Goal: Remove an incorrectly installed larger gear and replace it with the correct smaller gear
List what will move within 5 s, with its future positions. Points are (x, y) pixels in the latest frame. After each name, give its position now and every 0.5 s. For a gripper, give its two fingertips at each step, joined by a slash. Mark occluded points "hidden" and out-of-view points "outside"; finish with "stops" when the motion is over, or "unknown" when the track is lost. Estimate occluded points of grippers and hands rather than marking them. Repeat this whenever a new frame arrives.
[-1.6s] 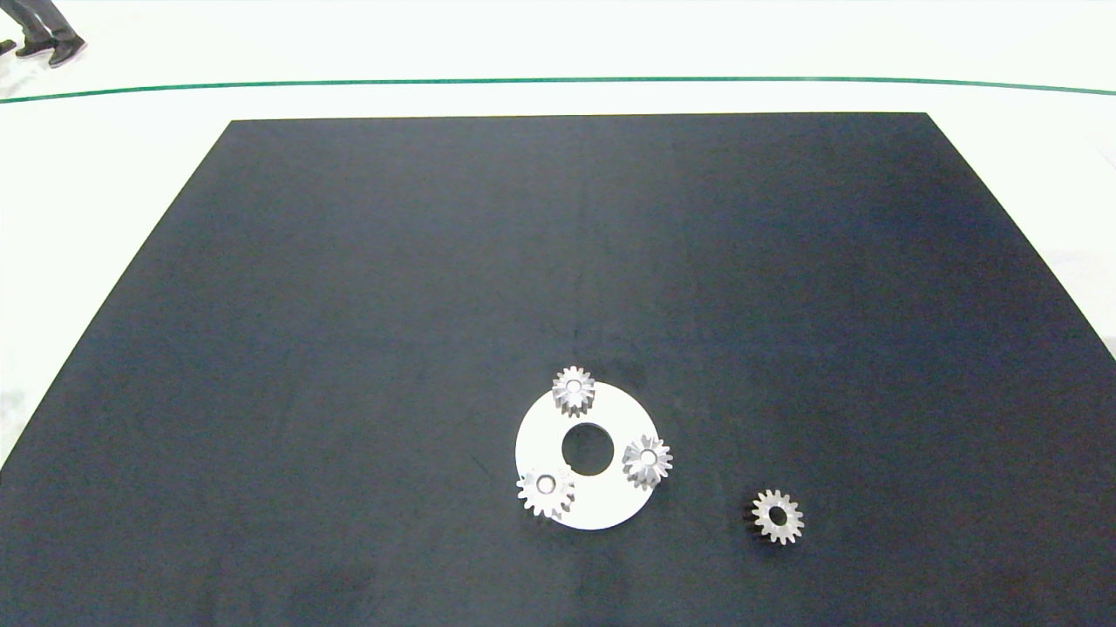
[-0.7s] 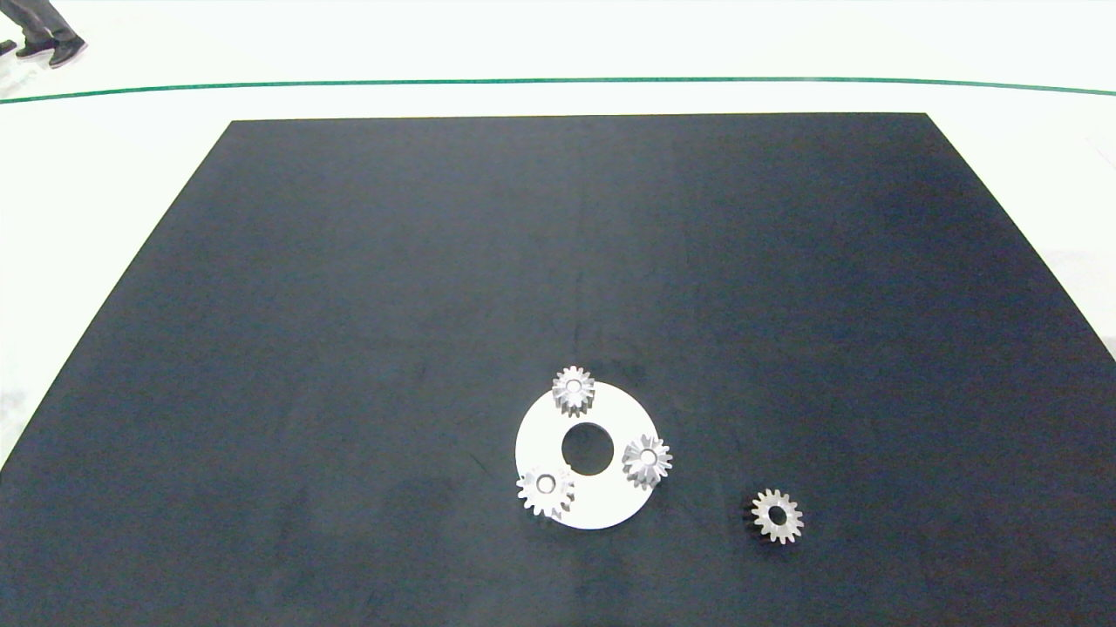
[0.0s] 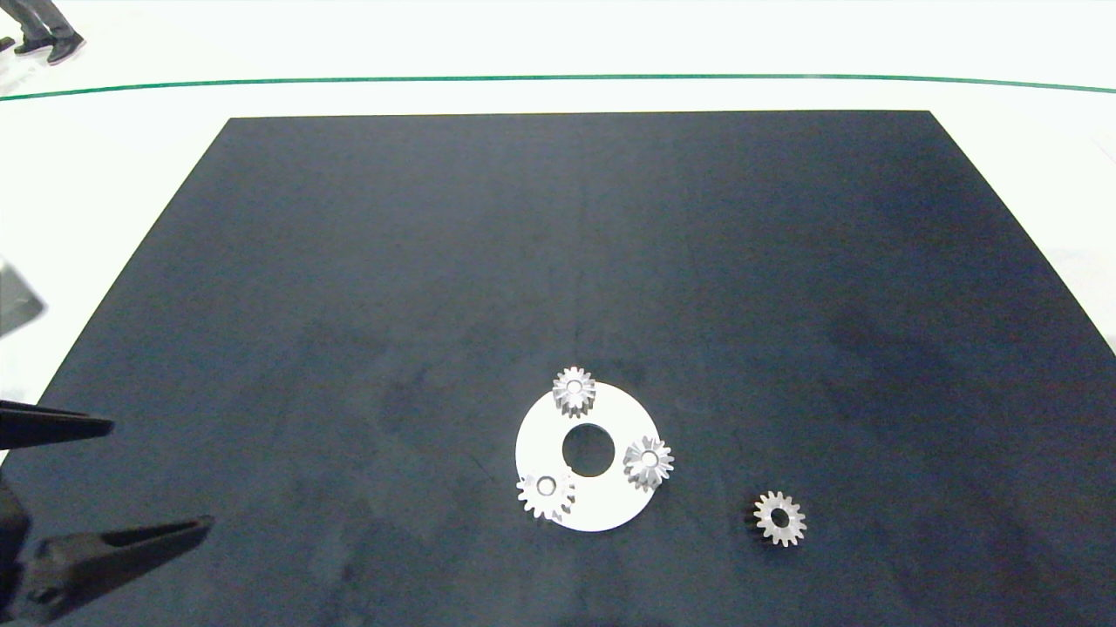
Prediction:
robot's left gripper: (73, 426)/(179, 515) (336, 417)/(406, 521) (432, 412)/(503, 509) (491, 427)/(566, 526) (512, 447)/(583, 544) (518, 454)/(580, 535) (522, 456)/(573, 518) (524, 469)/(564, 519) (534, 476)/(563, 512) (540, 489)/(559, 513) (541, 498)/(549, 508)

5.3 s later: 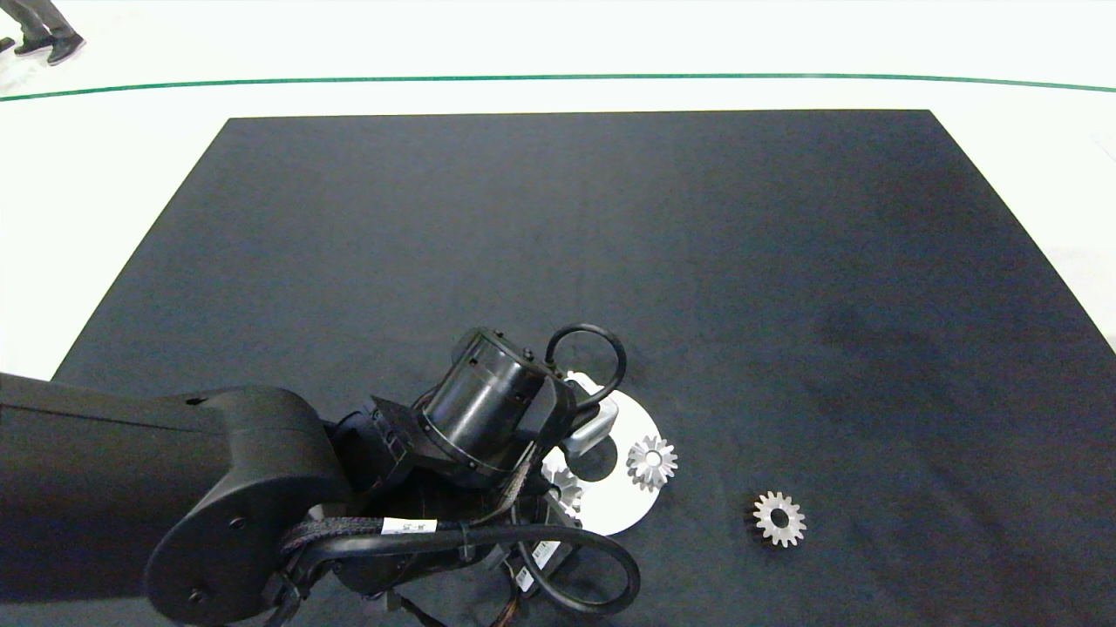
robot's left gripper: (547, 494)/(549, 496) (546, 485)/(546, 485) (520, 481)/(520, 481) (471, 438)/(552, 528) (491, 449)/(583, 530) (487, 447)/(581, 517) (491, 458)/(581, 524) (500, 468)/(576, 526) (516, 468)/(578, 517) (527, 473)/(575, 511) (534, 479)/(568, 507)

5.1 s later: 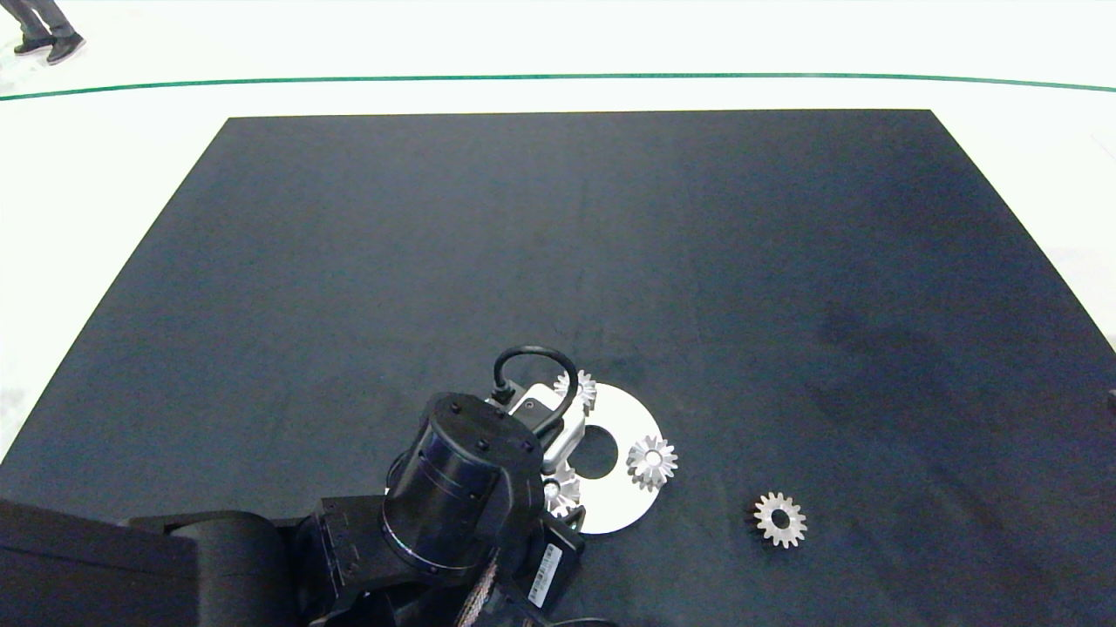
robot's left gripper: (536, 480)/(568, 506) (540, 484)/(564, 503) (543, 490)/(555, 500) (548, 493)/(551, 495) (550, 492)/(551, 493) (552, 489)/(552, 490) (565, 484)/(566, 485) (562, 492)/(562, 492) (557, 487)/(557, 487) (546, 482)/(546, 482) (497, 431)/(591, 506)

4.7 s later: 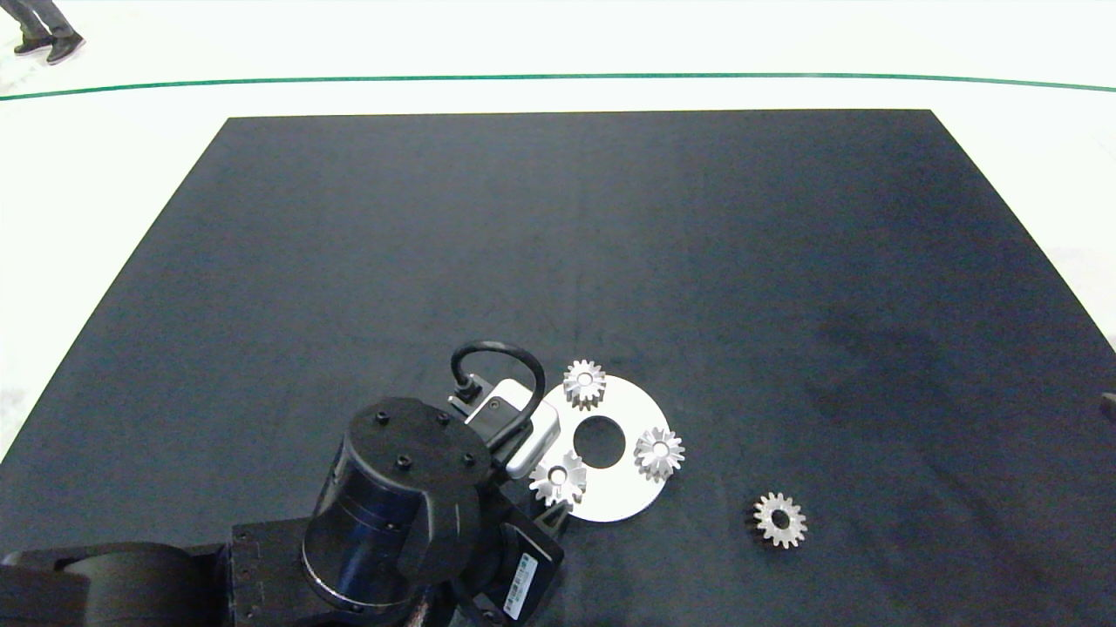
robot's left gripper: (513, 466)/(565, 509) (502, 426)/(596, 501) (472, 424)/(568, 505) (469, 426)/(576, 504) (510, 453)/(618, 531) (493, 440)/(594, 503) (510, 443)/(612, 503) (522, 449)/(620, 505) (527, 446)/(624, 496) (533, 453)/(616, 496) (539, 459)/(606, 495)
robot's right gripper: (1114, 391)/outside outside outside outside outside outside outside outside outside stops

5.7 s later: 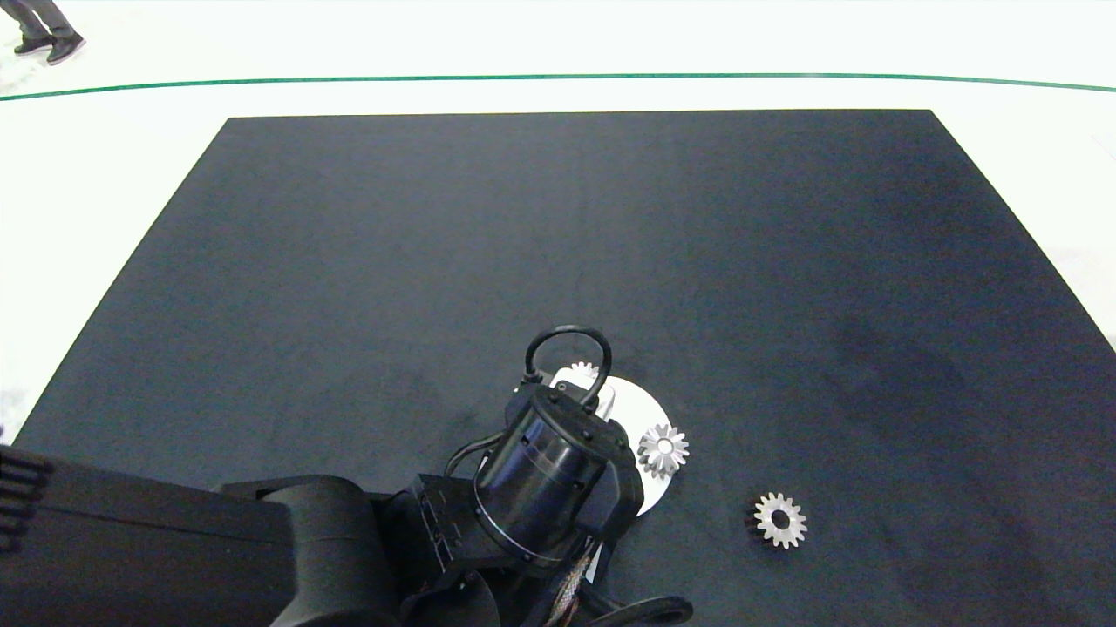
robot's left gripper: (545, 468)/(596, 496) (545, 472)/(596, 500) (550, 473)/(587, 493) (556, 471)/(578, 484) (560, 469)/(573, 476) (559, 464)/(563, 467) (546, 446)/(546, 446) (478, 377)/(478, 377) (420, 356)/(507, 393) (416, 348)/(506, 384) (363, 313)/(467, 345)

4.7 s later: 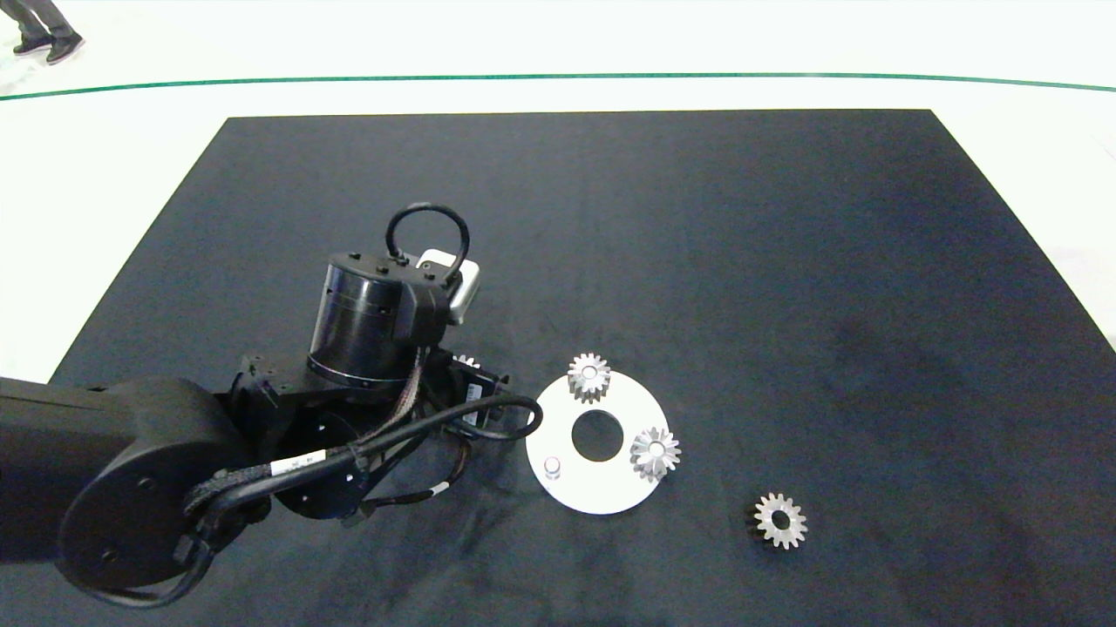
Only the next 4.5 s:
small silver gear: (779, 519) (779, 519) (779, 519) (779, 519) hidden (779, 519) (779, 519) (775, 515) (767, 509) (760, 503)
robot's left gripper: (414, 345)/(505, 380) (291, 284)/(408, 313) outside/(158, 287) outside/(41, 259) outside outside outside outside outside outside
robot's right gripper: outside outside (895, 421)/(973, 338) (748, 524)/(807, 429) (712, 523)/(769, 445) (735, 542)/(780, 473) (756, 540)/(792, 485) (772, 535)/(799, 496) (773, 524)/(792, 499) (742, 503)/(758, 479)

